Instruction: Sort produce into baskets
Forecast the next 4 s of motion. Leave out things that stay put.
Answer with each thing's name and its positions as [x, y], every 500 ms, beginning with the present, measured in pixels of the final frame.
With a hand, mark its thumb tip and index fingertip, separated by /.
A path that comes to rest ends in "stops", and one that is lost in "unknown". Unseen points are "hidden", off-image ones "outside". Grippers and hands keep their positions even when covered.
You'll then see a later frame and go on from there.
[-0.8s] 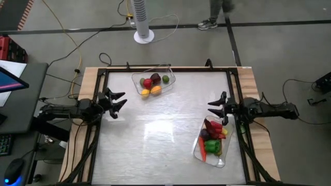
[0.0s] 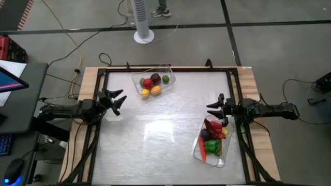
human hand: outside outside outside outside outside outside [14, 155]/[23, 156] [12, 156]/[20, 158] [9, 158]/[17, 159]

